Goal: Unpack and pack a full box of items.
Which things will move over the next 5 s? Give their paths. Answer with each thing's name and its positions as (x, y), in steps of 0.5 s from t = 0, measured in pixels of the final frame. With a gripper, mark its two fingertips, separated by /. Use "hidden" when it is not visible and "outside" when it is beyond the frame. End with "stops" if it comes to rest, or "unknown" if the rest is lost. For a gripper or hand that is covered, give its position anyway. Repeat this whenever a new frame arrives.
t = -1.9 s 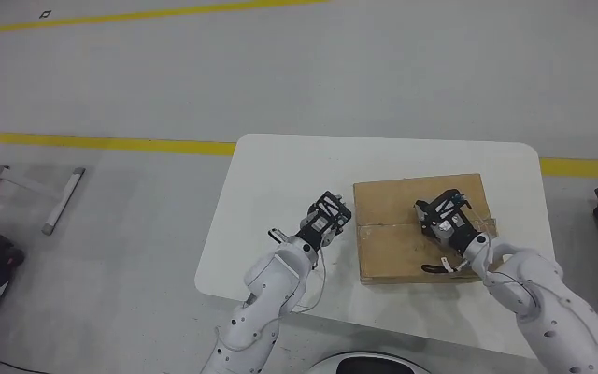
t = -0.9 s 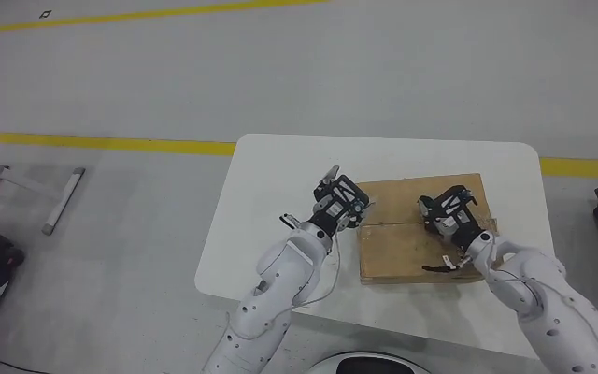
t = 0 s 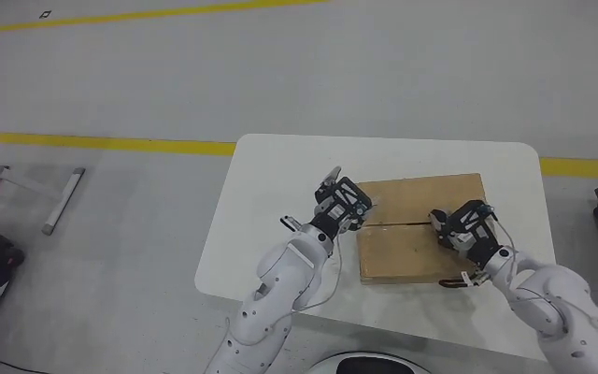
left gripper: (339, 167)/(378, 204) (360, 164)/(392, 208) (392, 167)/(418, 213) (363, 168)/(397, 211) (339, 191)/(372, 220) (334, 199)/(365, 226) stops
right gripper: (435, 211)/(430, 215) (448, 199)/(444, 203) (486, 190)/(480, 194) (530, 173)/(491, 184) (506, 185)/(469, 210) (482, 200)/(451, 230) (466, 203)/(446, 222) (456, 203)/(444, 214) (452, 204)/(446, 209) (462, 206)/(456, 210) (467, 204)/(457, 211)

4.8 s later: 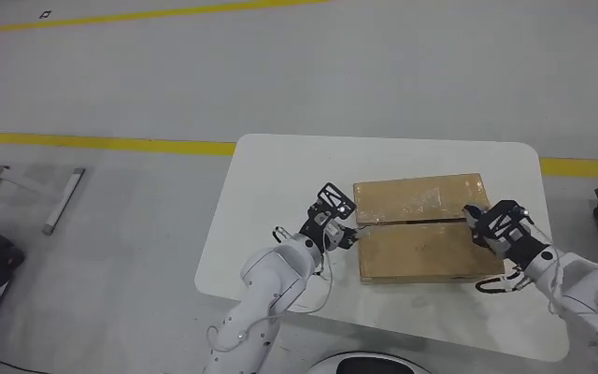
left gripper: (336, 199)/(371, 226) (331, 198)/(366, 221) (325, 196)/(362, 216) (320, 195)/(358, 212) stops
right gripper: (468, 207)/(462, 210) (465, 201)/(450, 213) (462, 196)/(437, 216) (456, 192)/(426, 216) (435, 194)/(420, 205) (444, 195)/(429, 203) (454, 196)/(438, 202) (450, 203)/(433, 195) (441, 206)/(422, 192) (426, 204)/(414, 195) (422, 199)/(416, 195)

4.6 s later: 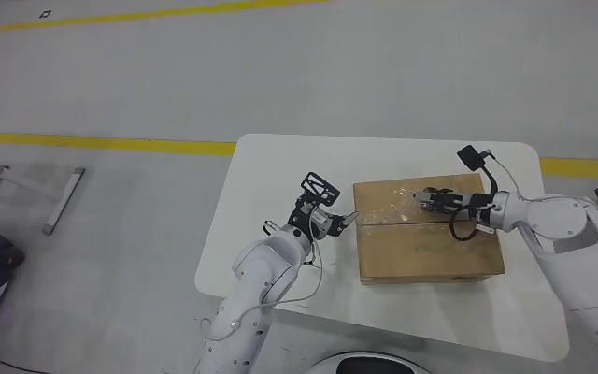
brown cardboard box: (426, 230) (426, 230) (432, 230) (435, 232) (437, 232) stops
left gripper: (322, 194)/(359, 211) (322, 194)/(359, 211) (322, 194)/(359, 211) (323, 195)/(359, 212) (323, 195)/(360, 213) (324, 195)/(362, 214) (331, 196)/(367, 212) (347, 196)/(380, 208) (362, 202)/(387, 215) (376, 209)/(393, 224) (377, 211)/(395, 225)
right gripper: (422, 204)/(413, 195) (421, 198)/(417, 194) (424, 210)/(419, 206) (419, 210)/(413, 207) (428, 214)/(422, 211) (437, 218)/(432, 215) (443, 219)/(438, 216) (444, 217)/(440, 214) (445, 217)/(440, 215) (446, 218)/(441, 215) (455, 215)/(448, 211)

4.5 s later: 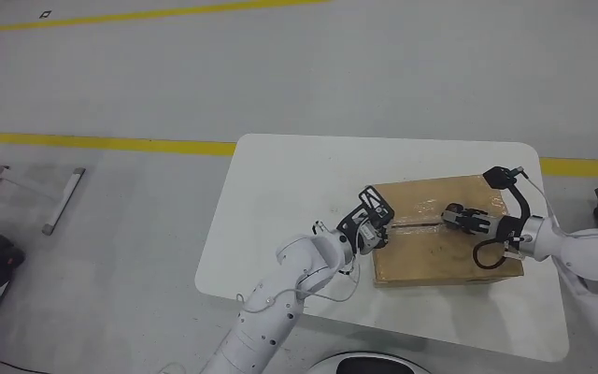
right gripper: (446, 218)/(441, 215) (455, 215)/(448, 211) (464, 212)/(454, 206) (473, 209)/(461, 202) (448, 204)/(438, 198) (447, 214)/(442, 210) (459, 200)/(454, 196) (454, 203)/(449, 199) (449, 205)/(444, 201) (456, 206)/(450, 201) (462, 200)/(454, 191)

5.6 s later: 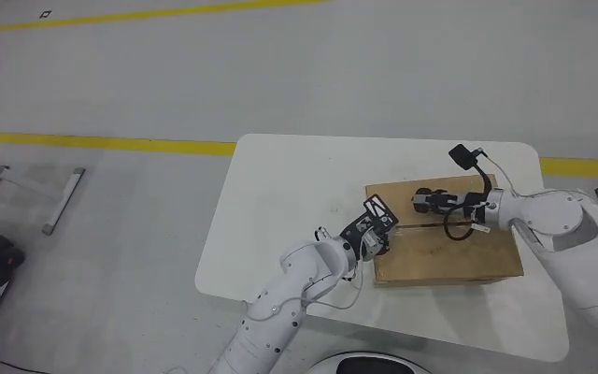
right gripper: (417, 204)/(412, 199) (439, 206)/(435, 202) (466, 206)/(462, 202) (458, 207)/(448, 198) (447, 203)/(437, 199) (443, 204)/(433, 201) (444, 207)/(434, 205) (439, 207)/(431, 205) (436, 203)/(431, 200) (442, 202)/(437, 199) (451, 202)/(446, 198)

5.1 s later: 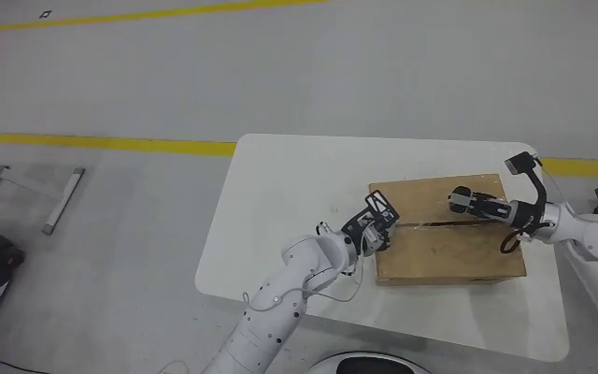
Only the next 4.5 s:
left gripper: (383, 212)/(398, 226) (384, 213)/(399, 227) (385, 212)/(400, 226) (385, 212)/(400, 226) (385, 212)/(400, 226) (385, 211)/(400, 225) (383, 209)/(400, 224) (388, 204)/(412, 229) (397, 202)/(429, 237) (415, 202)/(442, 231)
right gripper: (452, 202)/(448, 198) (458, 200)/(453, 196) (464, 204)/(460, 200) (473, 209)/(468, 206) (479, 209)/(474, 207) (485, 210)/(481, 207) (489, 211)/(485, 208) stops

